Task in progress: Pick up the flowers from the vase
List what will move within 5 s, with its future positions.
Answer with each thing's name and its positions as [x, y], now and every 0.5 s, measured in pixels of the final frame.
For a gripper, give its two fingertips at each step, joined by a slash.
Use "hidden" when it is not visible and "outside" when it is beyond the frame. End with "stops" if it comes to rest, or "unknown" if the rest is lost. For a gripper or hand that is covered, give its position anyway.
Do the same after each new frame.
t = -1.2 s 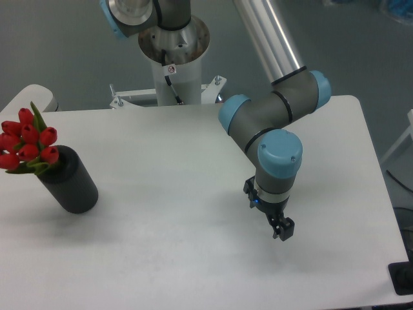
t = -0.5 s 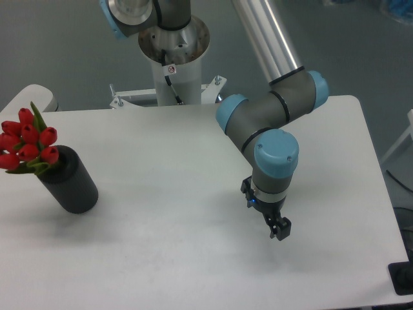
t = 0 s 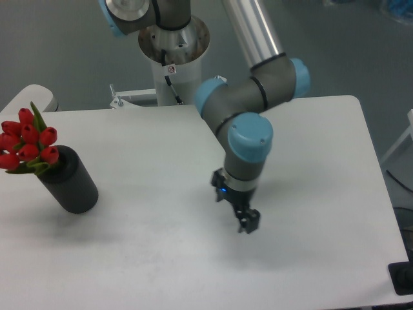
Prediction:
red tulip bouquet: [35, 150] [35, 150] [35, 150] [35, 150] [35, 150] [34, 150] [33, 149] [31, 146] [31, 142] [36, 138] [47, 136]
gripper: [242, 228]/[221, 200] [185, 202]/[166, 174] [128, 167]/[112, 137] [82, 161]/[69, 129] [65, 170]/[51, 135] [47, 173]/[35, 136] [37, 167]/[31, 148] [32, 163]/[28, 155] [26, 159]/[22, 150] [31, 155]/[25, 146] [36, 152]/[29, 142]

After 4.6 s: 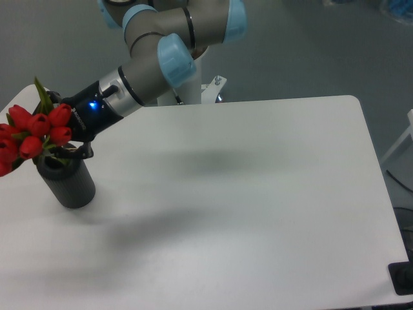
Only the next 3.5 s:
red tulip bouquet: [37, 138] [50, 136] [66, 139] [94, 159] [149, 183] [203, 207] [251, 225] [261, 234]
gripper: [31, 155]/[25, 146] [41, 151]/[34, 141] [59, 151]/[51, 141] [91, 173]/[83, 164] [169, 218]/[160, 212] [234, 225]/[227, 220] [256, 227]/[249, 221] [268, 239]/[262, 233]

